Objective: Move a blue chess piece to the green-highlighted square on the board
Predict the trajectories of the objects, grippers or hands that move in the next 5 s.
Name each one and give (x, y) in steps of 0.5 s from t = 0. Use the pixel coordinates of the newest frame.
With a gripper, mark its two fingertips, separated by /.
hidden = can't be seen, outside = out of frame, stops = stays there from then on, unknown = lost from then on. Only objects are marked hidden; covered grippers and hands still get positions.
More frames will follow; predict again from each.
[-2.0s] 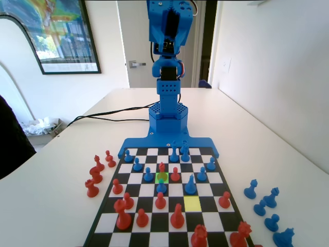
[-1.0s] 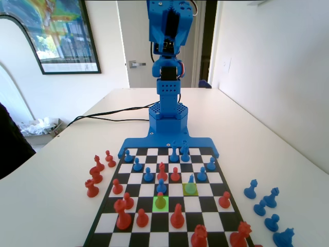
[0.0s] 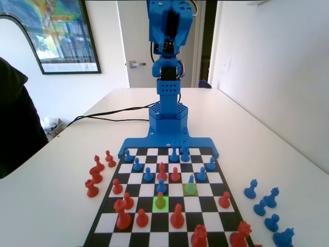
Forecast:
gripper: (164, 65)/(173, 65) (164, 65)/(173, 65) (164, 65)/(173, 65) (164, 65)/(173, 65) (164, 65)/(173, 65) (164, 65)/(173, 65) (164, 65)/(173, 65) (164, 64)/(172, 65) (166, 62)/(166, 62) (166, 40)/(166, 40) (168, 20)/(168, 20)

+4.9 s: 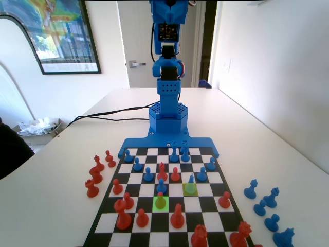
gripper: (165, 24)/(165, 24) (162, 44)/(162, 44) (138, 130)/(138, 130) (138, 172)/(140, 172) (148, 186)/(153, 188) (156, 198)/(162, 199) (150, 210)/(155, 212) (151, 216)/(157, 218) (157, 207)/(162, 208) (161, 205)/(166, 206) (155, 207)/(161, 208)

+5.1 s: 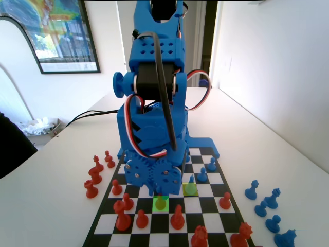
red pawn: (160, 202) (160, 202) (159, 201) (152, 200) (137, 196) (97, 182) (84, 186) (74, 189) (74, 191) (79, 191) (79, 191)
gripper: (154, 208)/(161, 210) (153, 214)/(160, 215) (154, 211)/(161, 213) (154, 210)/(156, 210) (137, 208)/(138, 209) (80, 183)/(81, 184) (74, 188)/(75, 189) (68, 198)/(68, 199) (72, 199)/(73, 200) (81, 191)/(84, 195) (71, 163)/(75, 166)

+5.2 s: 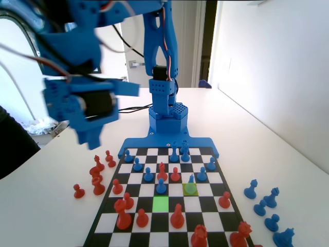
blue bishop: (191, 186) (191, 186) (191, 186) (191, 186) (191, 186) (191, 186) (191, 186) (191, 186) (191, 186) (191, 186) (181, 189)
gripper: (89, 160)/(94, 163) (158, 157)/(164, 158) (183, 175)/(189, 176) (189, 189)/(196, 190) (192, 195)/(198, 196) (185, 192)/(191, 193) (186, 194)/(191, 195) (188, 196)/(194, 197) (185, 196)/(190, 197) (187, 195)/(189, 196) (173, 196)/(174, 196)

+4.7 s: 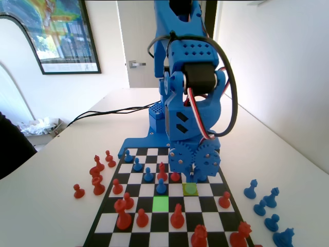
blue bishop: (191, 186) (174, 191) (152, 196) (156, 197) (159, 199) stops
gripper: (186, 195)/(187, 195) (161, 199)/(163, 199) (146, 208)/(147, 208) (162, 210)/(163, 211) (157, 211)/(158, 211) (157, 209)/(158, 210) (156, 208)/(165, 211) (153, 186)/(154, 187) (163, 93)/(163, 93) (167, 71)/(167, 71) (168, 65)/(168, 65)

